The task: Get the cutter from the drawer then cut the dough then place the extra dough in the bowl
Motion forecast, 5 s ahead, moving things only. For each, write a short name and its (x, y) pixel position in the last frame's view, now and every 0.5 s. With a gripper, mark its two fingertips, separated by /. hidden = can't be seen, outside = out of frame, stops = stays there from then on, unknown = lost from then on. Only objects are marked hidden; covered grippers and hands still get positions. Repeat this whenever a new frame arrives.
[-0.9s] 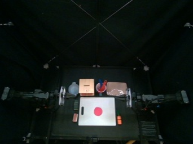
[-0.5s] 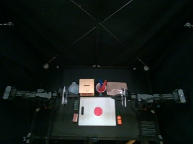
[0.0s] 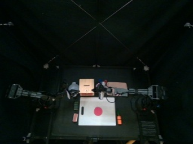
left gripper: (80, 91)/(79, 93) (83, 96)/(81, 98) (89, 98)/(85, 101) (89, 98)/(87, 99) (88, 96)/(87, 97) (88, 95)/(86, 96) (88, 95)/(86, 96) (88, 96)/(87, 96) (88, 97)/(87, 98) (88, 98)/(87, 99) (88, 99)/(87, 100)
right gripper: (92, 90)/(92, 91) (88, 89)/(88, 90) (88, 88)/(88, 90) (88, 88)/(88, 89) stops

